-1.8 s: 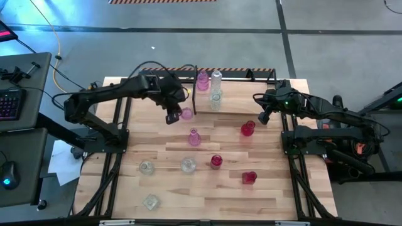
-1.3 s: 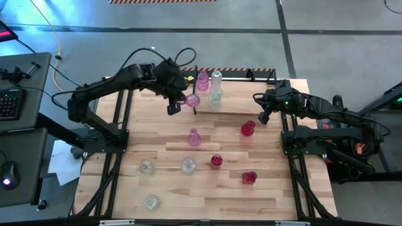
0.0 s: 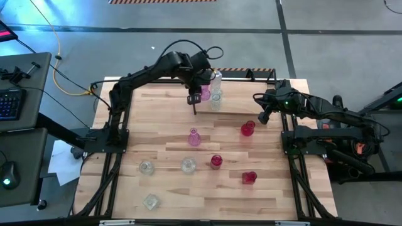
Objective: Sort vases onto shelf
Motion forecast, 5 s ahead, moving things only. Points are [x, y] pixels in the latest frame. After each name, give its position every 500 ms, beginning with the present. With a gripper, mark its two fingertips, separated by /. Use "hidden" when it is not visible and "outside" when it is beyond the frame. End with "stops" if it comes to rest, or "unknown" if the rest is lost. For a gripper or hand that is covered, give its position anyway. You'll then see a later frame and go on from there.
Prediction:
robot's left gripper: [200, 91]/[200, 91] [201, 90]/[201, 90] [200, 93]/[200, 94] [199, 92]/[200, 92] [200, 94]/[200, 94] [199, 94]/[200, 94] [200, 93]/[201, 95] [202, 90]/[203, 91] [203, 82]/[204, 84] [208, 103]/[208, 105] [205, 107]/[205, 107]

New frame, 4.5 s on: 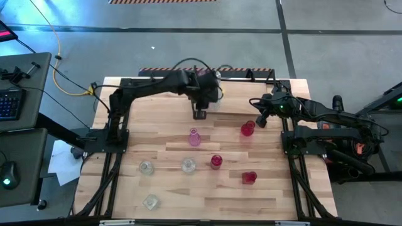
robot's left gripper: [208, 103]/[208, 105] [205, 107]/[205, 107] [207, 105]/[207, 105] [205, 109]/[205, 109] [205, 109]/[205, 109] [215, 98]/[215, 98] [189, 90]/[189, 90] [183, 97]/[183, 97] [180, 96]/[180, 96] stops
robot's right gripper: [253, 105]/[253, 105] [254, 106]/[254, 106] [254, 106]/[254, 106] [254, 106]/[254, 106] [254, 106]/[254, 106] [251, 108]/[251, 108] [225, 122]/[225, 122] [204, 127]/[204, 127] [202, 111]/[202, 111] [200, 108]/[200, 108] [201, 107]/[201, 107]

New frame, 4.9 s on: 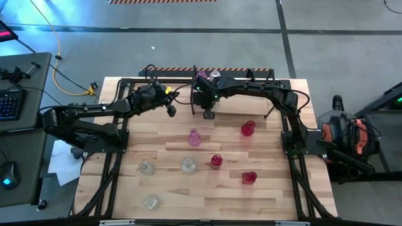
robot's right gripper: [201, 107]/[201, 107] [199, 105]/[199, 105] [200, 103]/[200, 103] [199, 101]/[199, 101] [200, 105]/[200, 105] [201, 103]/[201, 103] [202, 100]/[202, 100] [200, 98]/[200, 98] [200, 98]/[200, 98] [204, 91]/[204, 91] [207, 86]/[207, 86]

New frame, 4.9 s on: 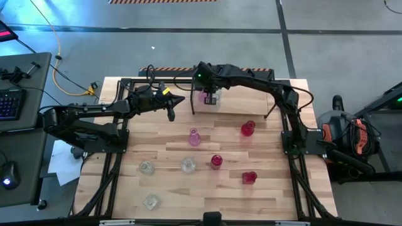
pink glass vase: [203, 95] [203, 95] [203, 95] [203, 96] [202, 96] [202, 96] [202, 97] [201, 97] [193, 96] [177, 93] [170, 92]
robot's left gripper: [185, 98]/[185, 98] [185, 98]/[185, 98] [185, 98]/[185, 98] [185, 98]/[185, 98] [185, 98]/[185, 98] [185, 98]/[185, 98] [185, 98]/[185, 98] [185, 98]/[185, 98] [185, 98]/[185, 98] [180, 103]/[180, 103] [171, 95]/[171, 95]
robot's right gripper: [206, 88]/[206, 88] [210, 88]/[210, 88] [209, 90]/[209, 90] [208, 91]/[208, 91] [207, 92]/[207, 92] [207, 93]/[207, 93] [206, 94]/[206, 94] [206, 95]/[206, 95] [206, 101]/[206, 101] [200, 98]/[200, 98] [195, 102]/[195, 102]

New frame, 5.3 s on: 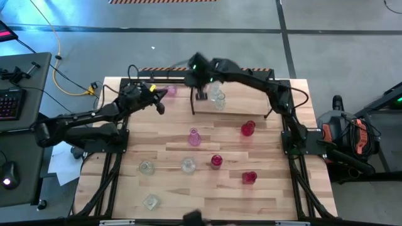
robot's left gripper: [168, 90]/[168, 90] [159, 69]/[159, 69] [161, 60]/[161, 60] [158, 75]/[162, 80] [158, 81]/[160, 89] [161, 85]/[162, 93] [164, 86]/[165, 94] [163, 88]/[165, 93] [167, 86]/[169, 91] [165, 96]/[166, 98] [166, 92]/[166, 93]
robot's right gripper: [191, 83]/[191, 83] [203, 59]/[203, 59] [224, 69]/[224, 69] [232, 80]/[232, 80] [233, 77]/[233, 77] [233, 77]/[233, 77] [233, 77]/[233, 77] [233, 77]/[233, 77] [235, 76]/[235, 76] [241, 73]/[241, 72] [242, 73]/[242, 73]

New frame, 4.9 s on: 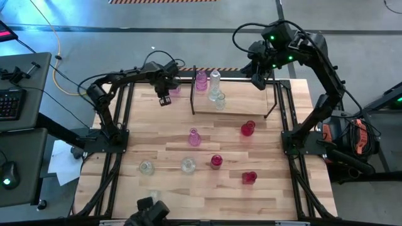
pink glass vase: [172, 89] [171, 89] [171, 89] [172, 91] [173, 92] [172, 90] [177, 86] [193, 82] [202, 85] [207, 92] [211, 100]
robot's left gripper: [164, 95]/[164, 96] [163, 87]/[163, 92] [166, 85]/[167, 93] [169, 90]/[170, 97] [168, 92]/[169, 96] [163, 94]/[164, 98] [162, 80]/[163, 84] [181, 74]/[183, 79] [195, 87]/[196, 92] [201, 92]/[202, 97] [203, 103]/[205, 107]
robot's right gripper: [242, 73]/[242, 73] [243, 74]/[243, 74] [242, 73]/[242, 73] [242, 73]/[242, 73] [242, 72]/[242, 72] [242, 72]/[242, 72] [244, 70]/[244, 70] [243, 71]/[243, 71] [231, 76]/[231, 76] [220, 87]/[220, 87] [220, 97]/[220, 97]

